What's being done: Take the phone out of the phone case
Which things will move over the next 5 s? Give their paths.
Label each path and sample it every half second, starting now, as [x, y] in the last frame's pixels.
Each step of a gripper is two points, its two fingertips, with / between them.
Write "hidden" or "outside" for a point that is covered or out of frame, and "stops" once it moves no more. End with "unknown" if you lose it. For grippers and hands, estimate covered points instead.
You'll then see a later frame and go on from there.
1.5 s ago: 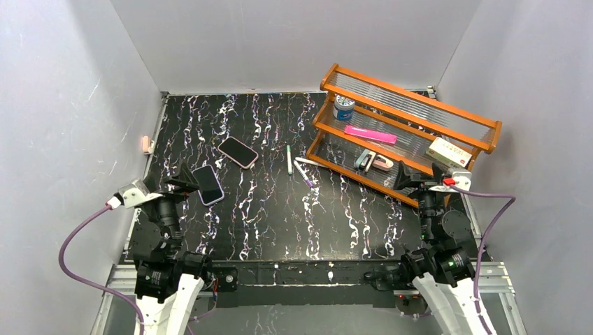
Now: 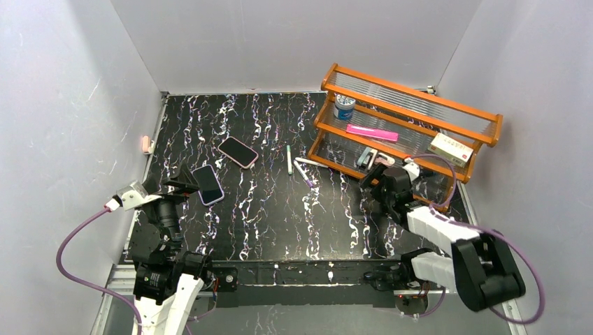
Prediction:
phone in pink case: [238, 152] [238, 152] [238, 152] [238, 152] [238, 152] [238, 152] [238, 152] [238, 152] [237, 153] [240, 160] [247, 165]
orange wooden rack: [405, 135] [406, 129] [407, 123] [408, 117] [409, 112] stops
small blue jar: [345, 107] [346, 102] [347, 97] [348, 92] stops
long flat pink box: [372, 133] [374, 127] [376, 121] [378, 115] [379, 110] stops
cream cardboard box: [450, 149] [451, 140] [452, 132] [453, 123] [453, 117] stops
light blue stapler: [367, 158] [369, 152] [371, 146] [373, 140] [374, 135] stops
small pink stapler: [385, 161] [386, 155] [387, 148] [389, 142] [390, 137] stops
robot's left gripper: [155, 171]/[182, 159] [156, 171]/[182, 159] [166, 172]/[192, 159] [179, 175]/[203, 161] [208, 172]/[230, 158] [237, 161]/[258, 149] [235, 160]/[253, 146] [235, 165]/[252, 150] [234, 164]/[247, 152] [239, 169]/[250, 156] [254, 176]/[260, 161]
robot's right gripper: [363, 180]/[382, 194] [338, 153]/[355, 163] [317, 145]/[334, 152] [305, 159]/[323, 159] [309, 175]/[328, 167] [313, 178]/[332, 170] [313, 178]/[332, 169] [313, 180]/[332, 172] [312, 181]/[330, 172] [308, 181]/[326, 172] [293, 187]/[310, 177]

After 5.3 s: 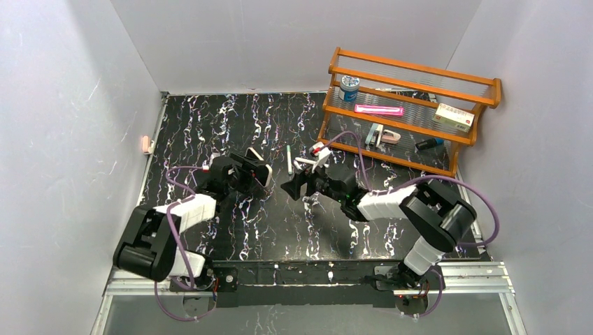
phone in pink case: [254, 167] [267, 167] [273, 165] [289, 163] [299, 169] [299, 178] [296, 185] [288, 191] [279, 191] [271, 189] [267, 176]
robot's left gripper: [261, 177]/[265, 162] [274, 179]/[278, 164] [277, 178]/[283, 164] [273, 164]/[288, 153] [255, 143]/[280, 148] [273, 146]/[290, 168] [287, 173]/[293, 192] [292, 188]/[293, 195] [293, 194]/[294, 195] [285, 182]/[285, 183] [260, 150]/[261, 150]
robot's right gripper: [282, 185]/[299, 174] [270, 184]/[283, 174] [277, 182]/[281, 179] [289, 172]/[291, 170] [307, 180]/[309, 178] [303, 186]/[305, 183] [300, 191]/[300, 188] [295, 196]/[295, 193] [294, 200]/[293, 197] [300, 186]/[302, 169] [300, 181]/[305, 164]

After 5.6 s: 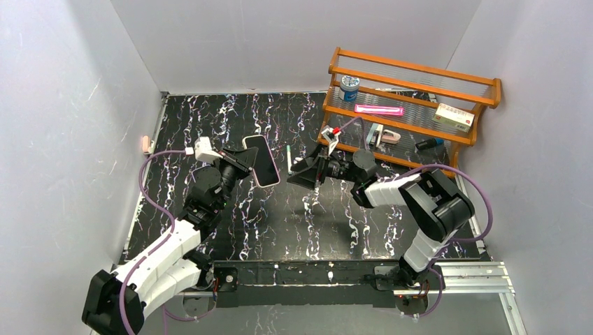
phone in pink case: [261, 161] [266, 158] [268, 159] [270, 162] stops
robot's left gripper: [255, 147]/[255, 147] [258, 145]/[258, 145] [260, 147]/[260, 146] [263, 149]/[263, 149] [267, 150]/[266, 149] [273, 147]/[273, 147] [267, 145]/[267, 144] stops
robot's right gripper: [288, 178]/[291, 168] [286, 180]/[286, 177] [287, 181]/[286, 180] [287, 179]/[286, 177] [289, 180]/[288, 179] [291, 183]/[289, 179] [289, 175]/[289, 171] [291, 173]/[295, 160] [284, 158]/[288, 156] [277, 159]/[280, 160] [278, 159]/[278, 160]

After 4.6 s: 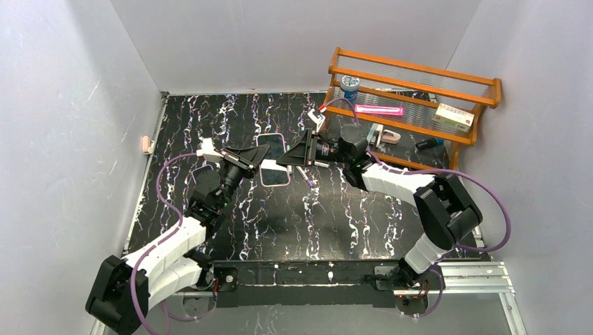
phone in pink case: [273, 159] [274, 159] [284, 161] [287, 161] [286, 159] [282, 155] [273, 146] stops
robot's left gripper: [267, 145]/[267, 144] [268, 144]/[268, 143] [275, 145]/[276, 143] [284, 149]/[285, 147] [286, 150]/[286, 149] [281, 145]/[281, 145] [269, 136]/[269, 135] stops
robot's right gripper: [277, 159]/[279, 160] [279, 159]/[279, 160] [291, 161]/[291, 161] [291, 159]/[291, 159] [290, 158]/[290, 158] [293, 153]/[297, 147] [300, 159]/[306, 158] [286, 161]/[288, 160] [279, 163]/[281, 163] [278, 163]/[279, 162] [278, 168]/[279, 164]

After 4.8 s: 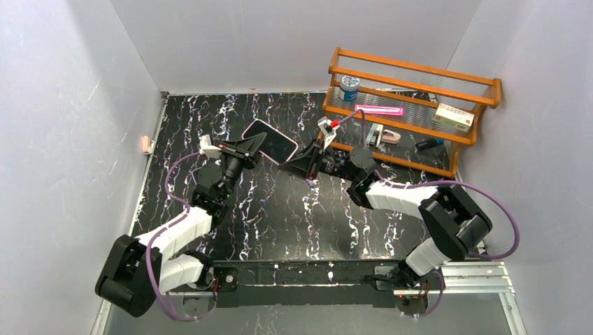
robot's left gripper: [265, 134]/[265, 134] [266, 137]/[265, 136] [261, 138]/[261, 137] [272, 138]/[272, 138] [275, 141]/[275, 141] [276, 141]/[276, 141] [278, 142]/[279, 142] [282, 140]/[283, 140] [281, 135]/[281, 135] [280, 135]/[280, 135] [276, 138]/[277, 137]
robot's right gripper: [279, 166]/[280, 163] [280, 171]/[281, 166] [295, 172]/[299, 158] [297, 175]/[297, 161] [295, 175]/[294, 164] [294, 176]/[292, 166] [295, 176]/[293, 169] [293, 173]/[291, 170] [292, 165]/[292, 162] [299, 161]/[305, 153] [304, 165]/[309, 160]

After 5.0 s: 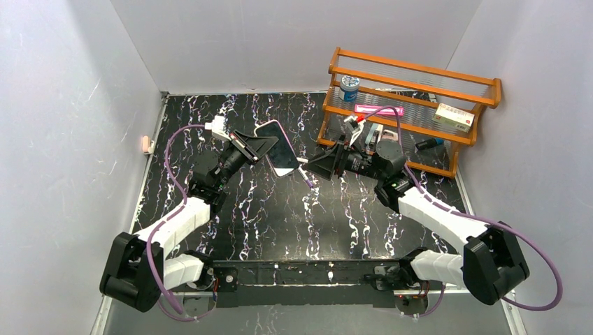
phone in pink case: [277, 148] [276, 145] [277, 145] [279, 146] [278, 144] [280, 142] [286, 134] [289, 131] stops
robot's left gripper: [276, 138]/[276, 138] [275, 136]/[275, 136] [274, 134]/[274, 134] [278, 136]/[278, 136] [278, 135]/[278, 135] [278, 143]/[279, 143] [273, 149]/[277, 149] [281, 156]/[285, 157] [283, 158]/[288, 159] [284, 159]/[290, 161] [291, 156]/[296, 157]
robot's right gripper: [303, 165]/[309, 159] [300, 165]/[302, 161] [298, 164]/[299, 161] [295, 163]/[295, 161] [291, 158]/[290, 157] [292, 156]/[292, 156] [300, 147]/[300, 147] [301, 144]/[301, 144] stops

